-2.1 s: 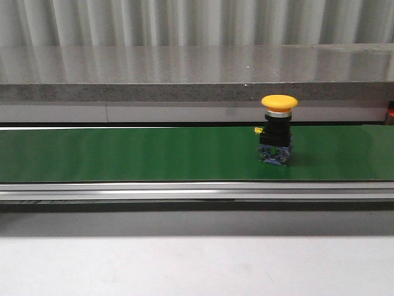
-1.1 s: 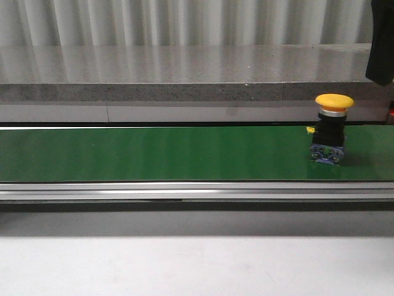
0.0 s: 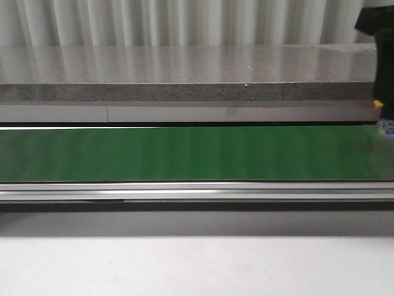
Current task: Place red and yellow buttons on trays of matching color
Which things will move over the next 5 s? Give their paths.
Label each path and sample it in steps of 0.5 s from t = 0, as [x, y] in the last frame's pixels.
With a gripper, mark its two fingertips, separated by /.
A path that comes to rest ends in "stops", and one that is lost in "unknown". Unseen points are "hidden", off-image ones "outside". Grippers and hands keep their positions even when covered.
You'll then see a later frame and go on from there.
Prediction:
robot's right gripper: [383, 93]/outside outside stops

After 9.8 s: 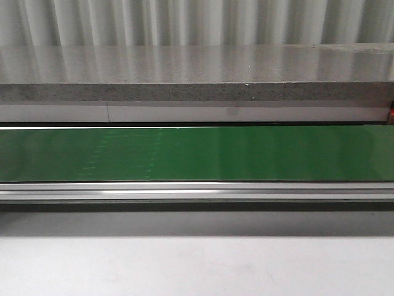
red mushroom push button: hidden hidden hidden [7, 127] [29, 126] [53, 126] [76, 126] [98, 126] [120, 125] [144, 125] [168, 125]

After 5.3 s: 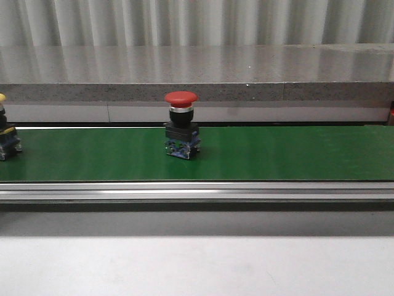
red mushroom push button: [182, 125] [205, 125] [230, 125] [255, 124] [282, 124] [297, 124] hidden hidden hidden hidden hidden
yellow mushroom push button: [0, 128] [19, 127] [41, 126] [66, 126] [92, 126] [116, 126] [139, 125] [162, 125] [186, 125] [212, 125] [238, 125]
robot's right gripper: outside outside outside outside outside [334, 95]/[383, 93] [314, 112]/[342, 110] [382, 39]/outside outside outside outside

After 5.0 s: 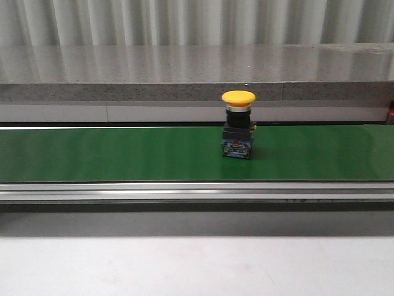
yellow mushroom push button: [238, 125] [262, 124] [286, 124] [311, 124] [337, 124] [361, 124] [378, 125] hidden hidden hidden hidden
robot's right gripper: outside outside outside outside outside [359, 105]/outside [359, 115]/[383, 114] outside stops

